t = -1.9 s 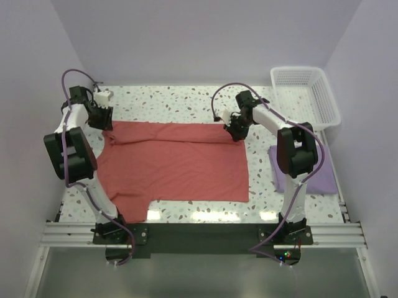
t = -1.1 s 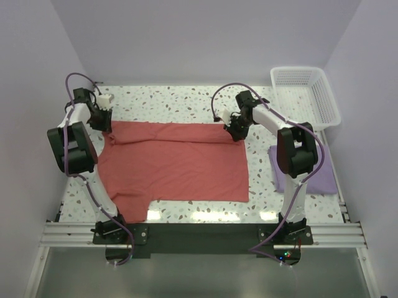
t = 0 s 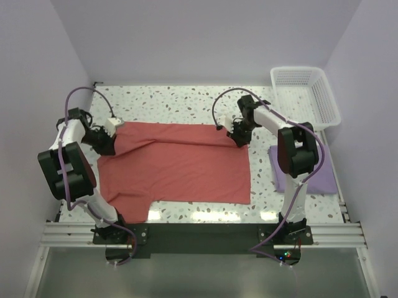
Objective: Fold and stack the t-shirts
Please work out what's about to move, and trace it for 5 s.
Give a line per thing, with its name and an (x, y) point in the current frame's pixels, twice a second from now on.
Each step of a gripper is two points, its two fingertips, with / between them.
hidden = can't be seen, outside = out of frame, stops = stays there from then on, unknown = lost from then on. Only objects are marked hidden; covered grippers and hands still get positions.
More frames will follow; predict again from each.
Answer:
robot's left gripper: (115, 153)/(116, 154) (123, 138)/(130, 146) (137, 133)/(143, 139) (145, 143)/(146, 145) (132, 142)/(135, 150) (106, 149)/(112, 153) (109, 155)/(115, 156) (110, 156)/(116, 157) (116, 158)/(120, 159) (116, 152)/(116, 152) (114, 151)/(114, 151)
robot's right gripper: (239, 146)/(239, 146) (239, 150)/(239, 150) (239, 147)/(239, 147) (239, 146)/(239, 146) (229, 141)/(231, 132) (174, 145)/(176, 138) (150, 156)/(152, 150) (143, 159)/(145, 152) (146, 157)/(147, 155) (147, 156)/(147, 156) (150, 153)/(150, 153)

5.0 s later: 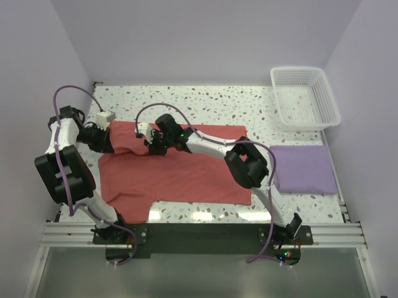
robot's left gripper: (114, 151)/(114, 151) (115, 157)/(115, 157) (112, 161)/(117, 164) (115, 133)/(121, 136) (116, 135)/(123, 136) (115, 137)/(122, 139) (115, 137)/(123, 138) (114, 136)/(122, 138) (114, 136)/(120, 137) (113, 135)/(120, 137) (114, 131)/(122, 133)
robot's right gripper: (150, 153)/(150, 152) (152, 157)/(152, 156) (156, 166)/(157, 159) (205, 129)/(208, 124) (236, 149)/(238, 144) (240, 149)/(241, 144) (241, 151)/(242, 145) (242, 148)/(242, 148) (243, 146)/(243, 146) (246, 149)/(246, 146) (235, 134)/(237, 130)

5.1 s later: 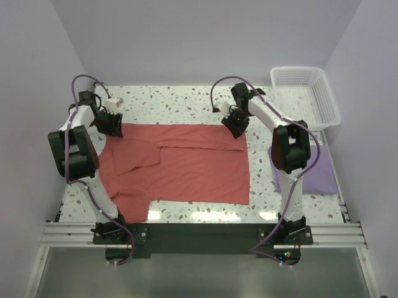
red t-shirt: (171, 166) (171, 165) (177, 146) (176, 140) (176, 140) (176, 140) (176, 140) (176, 140) (175, 141) (176, 140) (181, 134)
robot's left gripper: (115, 134)/(123, 136) (117, 153)/(123, 154) (124, 132)/(130, 133) (117, 106)/(133, 112) (113, 111)/(126, 129) (126, 172)/(130, 189) (125, 172)/(130, 187) (119, 173)/(124, 188) (122, 180)/(124, 189) (119, 184)/(119, 184) (116, 151)/(116, 151)
robot's right gripper: (235, 137)/(237, 134) (238, 147)/(240, 145) (243, 124)/(245, 122) (235, 114)/(246, 100) (237, 133)/(247, 112) (251, 174)/(253, 163) (247, 170)/(248, 164) (247, 167)/(247, 167) (247, 166)/(247, 165) (249, 169)/(249, 168) (252, 158)/(252, 158)

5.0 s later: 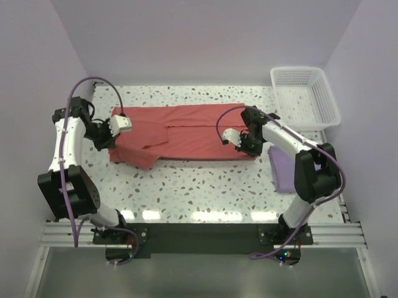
robot's left gripper: (116, 146)/(116, 146) (119, 128)/(119, 128) (122, 121)/(122, 121) (123, 120)/(123, 120) (122, 117)/(122, 117) (123, 119)/(123, 119) (115, 117)/(121, 124) (112, 139)/(120, 143) (111, 150)/(117, 152) (108, 148)/(116, 151) (130, 153)/(133, 154)
robot's right gripper: (252, 156)/(252, 156) (249, 145)/(249, 145) (248, 139)/(248, 139) (248, 136)/(248, 135) (247, 133)/(247, 133) (247, 131)/(247, 130) (248, 133)/(251, 123) (245, 144)/(247, 140) (248, 147)/(249, 145) (248, 150)/(250, 146) (240, 138)/(241, 137)

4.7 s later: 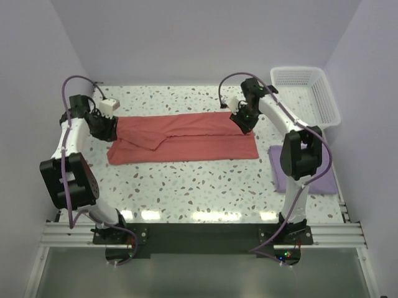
red t-shirt: (184, 138) (185, 139) (185, 142) (185, 142) (186, 158) (187, 165) (186, 158) (185, 151) stops
robot's left gripper: (110, 136)/(117, 139) (129, 160)/(131, 161) (128, 122)/(130, 123) (128, 108)/(134, 110) (136, 125)/(143, 127) (161, 128)/(166, 131) (169, 113)/(173, 115) (162, 103)/(171, 109) (151, 146)/(156, 165) (154, 194)/(148, 213) (155, 198)/(147, 212)
robot's right gripper: (244, 133)/(246, 130) (241, 145)/(241, 143) (229, 180)/(229, 178) (230, 158)/(231, 156) (229, 183)/(229, 181) (220, 173)/(220, 171) (225, 150)/(226, 148) (217, 135)/(218, 133) (220, 177)/(219, 160) (224, 215)/(219, 204) (219, 212)/(214, 201)

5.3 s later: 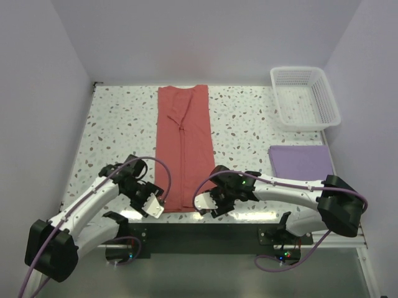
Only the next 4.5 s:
red t-shirt: (185, 151) (185, 151) (185, 151) (185, 140) (186, 133) (185, 127) stops
robot's left gripper: (159, 197)/(151, 209) (161, 207)/(153, 215) (161, 208)/(160, 209) (165, 186)/(165, 186) (165, 158)/(165, 158) (165, 133)/(165, 133) (164, 126)/(164, 126) (161, 115)/(162, 120) (164, 135)/(166, 145) (167, 156)/(168, 168)
robot's right gripper: (218, 211)/(213, 200) (216, 211)/(210, 202) (211, 204)/(211, 204) (214, 186)/(214, 186) (212, 154)/(212, 154) (207, 130)/(207, 130) (205, 123)/(205, 123) (208, 123)/(206, 110) (214, 138)/(212, 129) (215, 156)/(212, 149)

